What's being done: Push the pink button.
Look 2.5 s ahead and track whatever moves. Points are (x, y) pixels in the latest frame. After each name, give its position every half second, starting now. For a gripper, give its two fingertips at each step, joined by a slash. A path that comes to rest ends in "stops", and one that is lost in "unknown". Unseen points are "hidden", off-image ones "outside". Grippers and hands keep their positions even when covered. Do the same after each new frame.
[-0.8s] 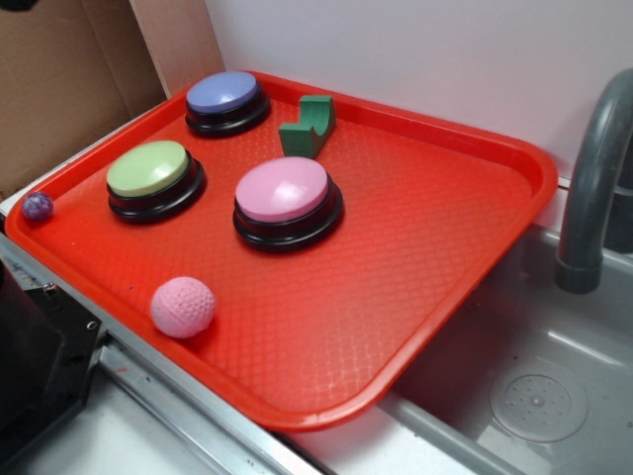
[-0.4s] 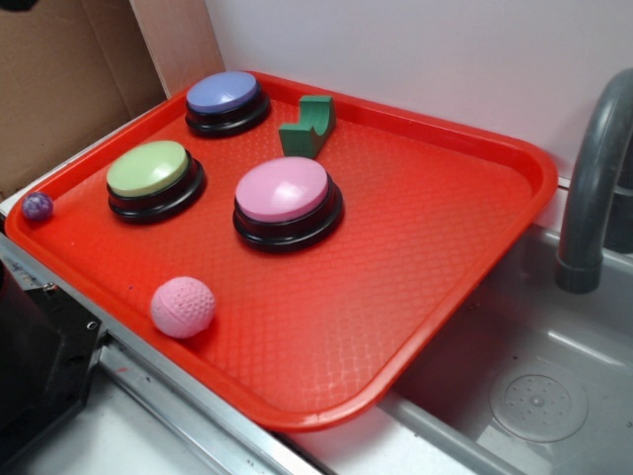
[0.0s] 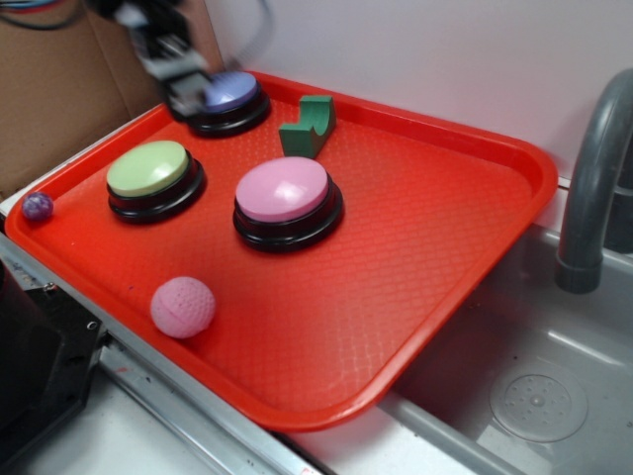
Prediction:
robot's right gripper: (156, 77)/(183, 114) (255, 135)/(272, 178) (268, 169)/(288, 215) (261, 79)/(280, 130) (239, 36)/(258, 79) (218, 17)/(243, 53)

